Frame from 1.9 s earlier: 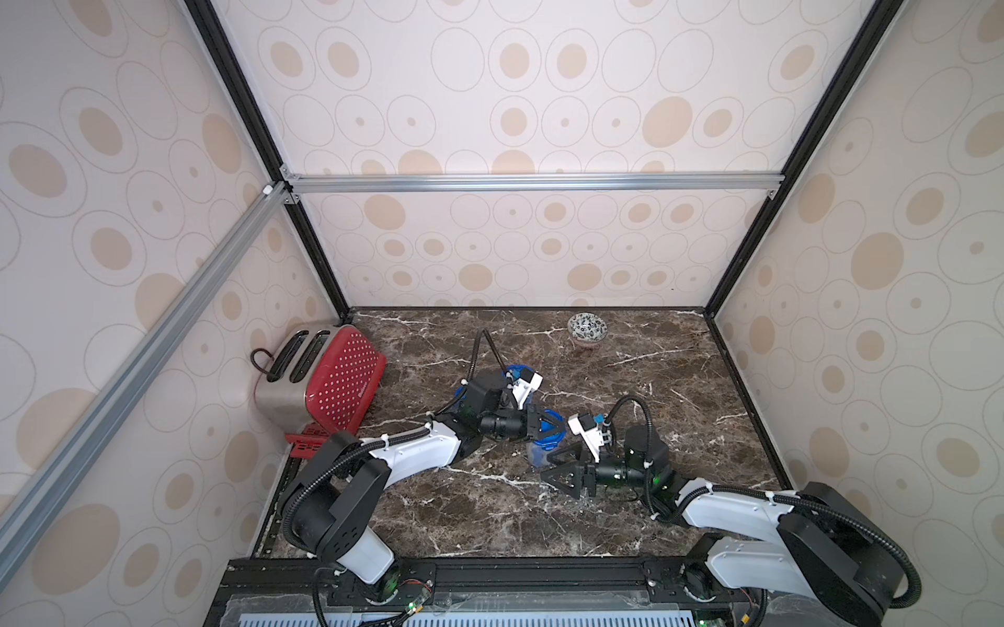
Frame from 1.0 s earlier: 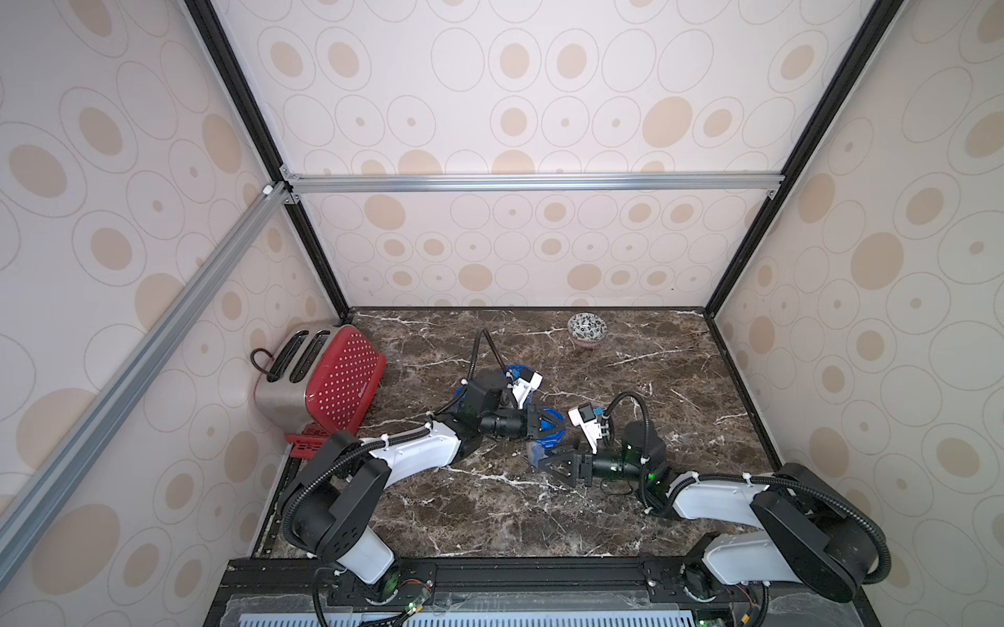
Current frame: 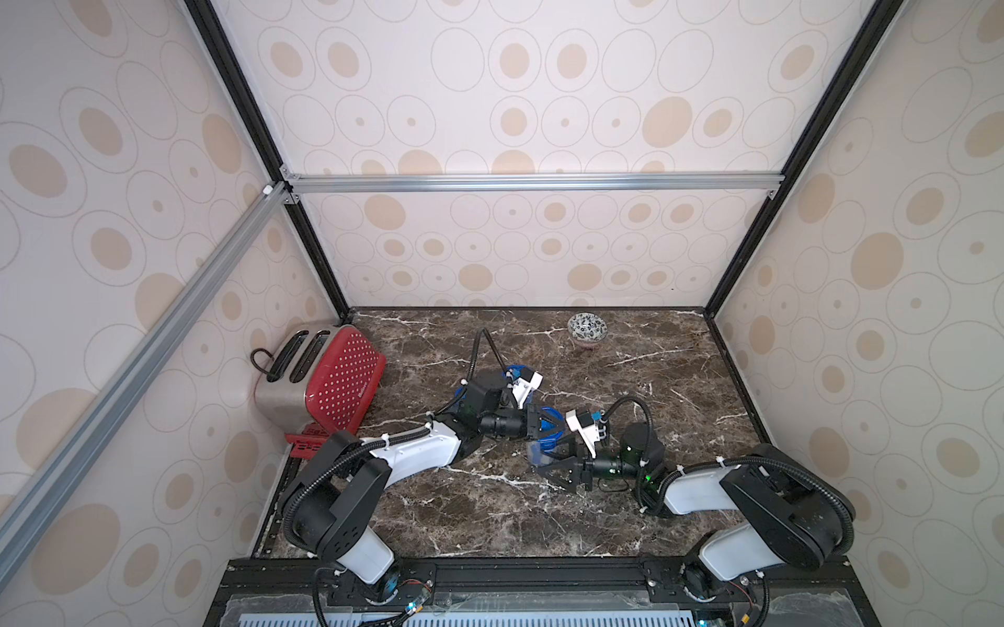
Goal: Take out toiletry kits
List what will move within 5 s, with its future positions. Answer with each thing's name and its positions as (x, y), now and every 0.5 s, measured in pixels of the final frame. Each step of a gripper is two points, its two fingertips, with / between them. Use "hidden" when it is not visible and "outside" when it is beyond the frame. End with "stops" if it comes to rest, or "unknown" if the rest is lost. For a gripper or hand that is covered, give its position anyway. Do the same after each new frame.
robot's left gripper: (563, 431)/(563, 431) (563, 431)/(563, 431) (567, 433)/(567, 433) (560, 436)/(561, 436) (532, 436)/(544, 434) (515, 441)/(533, 439) (517, 436)/(535, 434) (516, 432)/(533, 429) (518, 430)/(535, 428) (511, 429)/(533, 426) (512, 413)/(527, 411)
robot's right gripper: (539, 471)/(540, 452) (539, 472)/(540, 452) (545, 479)/(541, 450) (547, 481)/(545, 452) (550, 459)/(558, 434) (548, 428)/(564, 411) (545, 434)/(558, 419) (549, 449)/(558, 435) (549, 463)/(555, 448) stops

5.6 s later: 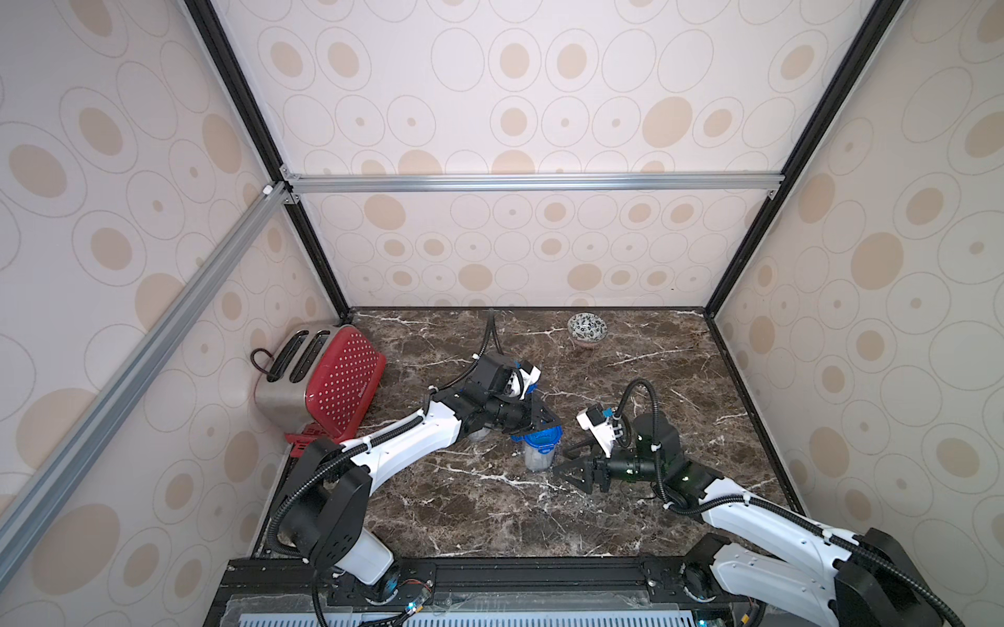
robot's left gripper: (554, 424)/(559, 422) (559, 425)/(562, 423) (560, 427)/(561, 427) (561, 428)/(561, 428) (560, 428)/(560, 428) (560, 431)/(560, 431) (560, 431)/(560, 431) (558, 428)/(559, 428) (548, 419)/(559, 415) (471, 394)/(498, 389) (411, 420)/(453, 415)
robot's right gripper: (554, 470)/(562, 454) (553, 469)/(560, 455) (548, 476)/(554, 462) (538, 475)/(546, 460) (534, 470)/(542, 456) (531, 472)/(538, 456) (528, 474)/(533, 455) (529, 483)/(534, 457) (537, 488)/(540, 458) (534, 431)/(556, 405) (532, 419)/(563, 399)

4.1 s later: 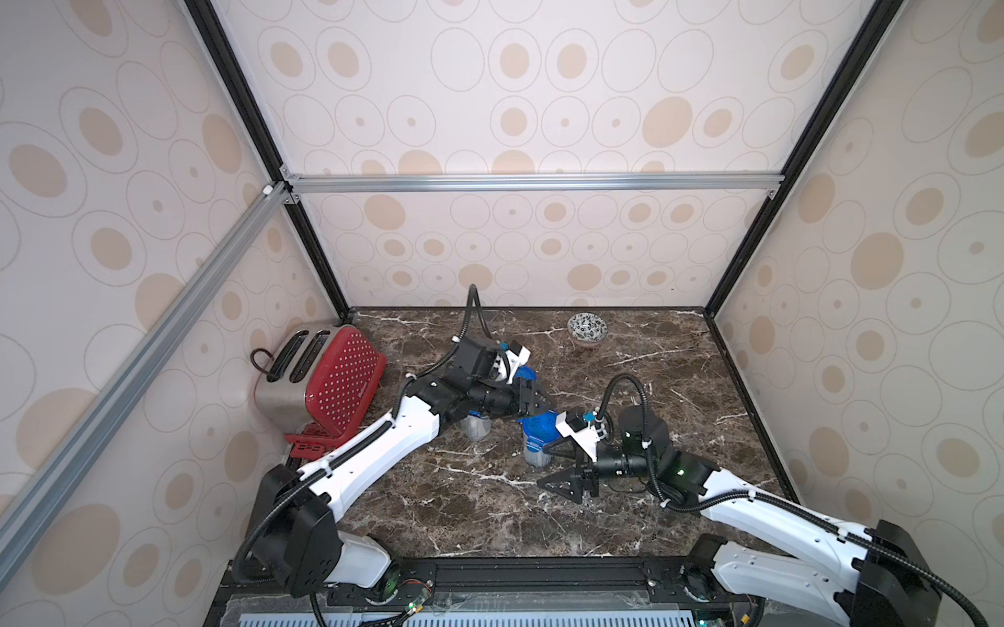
robot's left gripper: (540, 409)/(554, 404) (458, 403)/(488, 398) (405, 423)/(449, 417) (397, 428)/(442, 423) stops
robot's right gripper: (538, 482)/(543, 452) (532, 425)/(558, 401) (534, 417)/(566, 398) (530, 419)/(564, 402) (521, 426)/(556, 408) (521, 430)/(556, 410) (521, 431)/(556, 411) (522, 430)/(553, 413) (521, 431)/(552, 415) (529, 430)/(559, 414) (532, 430)/(559, 414)

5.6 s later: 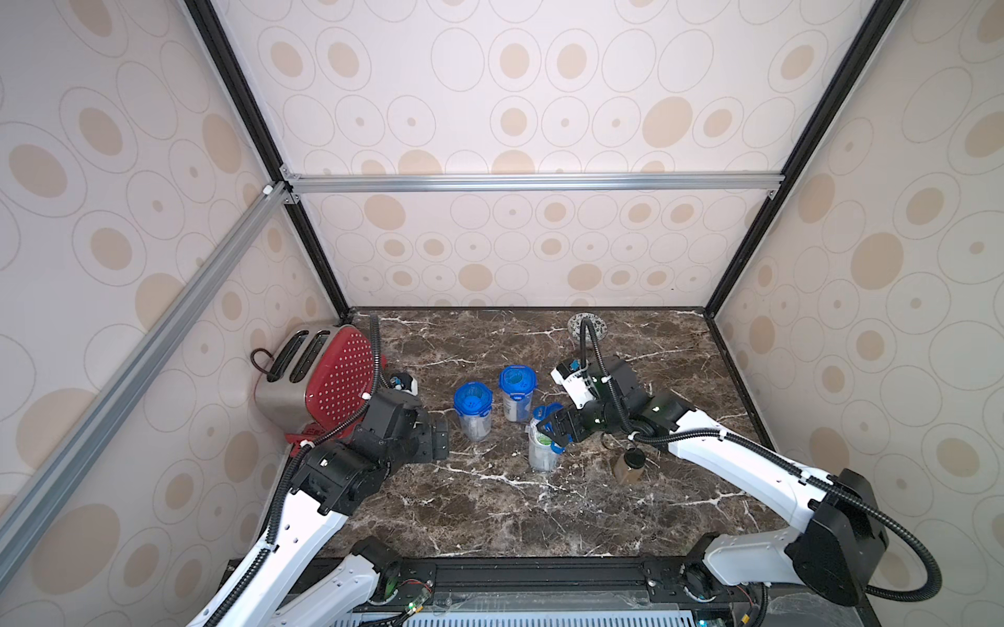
clear plastic container: (544, 444) (545, 444) (546, 444) (546, 444) (546, 444) (546, 444) (546, 444) (546, 444) (548, 441) (553, 434) (563, 417)
blue container lid: (554, 426) (573, 420) (593, 417) stops
white wrapped toiletry kit: (544, 439) (545, 437) (546, 436) (546, 436) (546, 436) (546, 436) (546, 436) (546, 436) (549, 434) (554, 429) (565, 414)
robot's left gripper: (401, 432)/(446, 428) (401, 432)/(446, 428) (401, 432)/(446, 428) (404, 433)/(448, 430) (406, 434)/(451, 431) (406, 434)/(450, 431) (405, 434)/(450, 431) (406, 434)/(450, 431) (410, 434)/(454, 431) (450, 412)/(489, 412) (508, 398)/(538, 421)
robot's right gripper: (540, 426)/(564, 411) (571, 409)/(602, 401) (576, 413)/(607, 405) (576, 416)/(609, 407) (573, 392)/(608, 384) (536, 425)/(568, 405) (529, 440)/(559, 417) (528, 446)/(558, 421) (532, 444)/(557, 425) (545, 423)/(570, 409) (563, 406)/(587, 399)

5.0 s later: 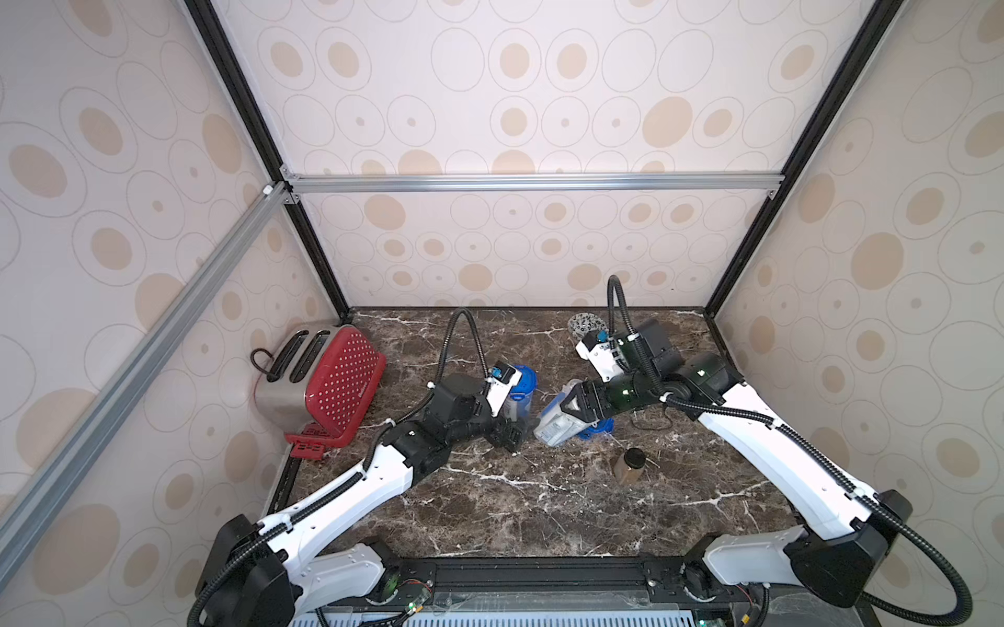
clear plastic container: (563, 417) (567, 421) (562, 422) (559, 422) (557, 415) (560, 412) (566, 415) (563, 422) (565, 419) (563, 430) (559, 444)
white wrapped toiletry kit: (565, 414) (569, 417) (565, 417) (562, 417) (563, 408) (571, 408) (582, 415) (586, 418) (587, 419) stops
robot's left gripper: (508, 398)/(538, 421) (536, 403)/(556, 439) (552, 424)/(565, 456) (552, 429)/(563, 456) (537, 432)/(552, 454) (540, 423)/(558, 440) (545, 434)/(563, 449) (543, 430)/(562, 446) (550, 423)/(568, 440) (546, 424)/(565, 442) (538, 446)/(557, 466)
robot's right gripper: (563, 406)/(587, 399) (567, 413)/(588, 406) (561, 415)/(579, 407) (560, 416)/(579, 405) (585, 390)/(614, 386) (614, 403)/(651, 404) (628, 398)/(665, 404) stops

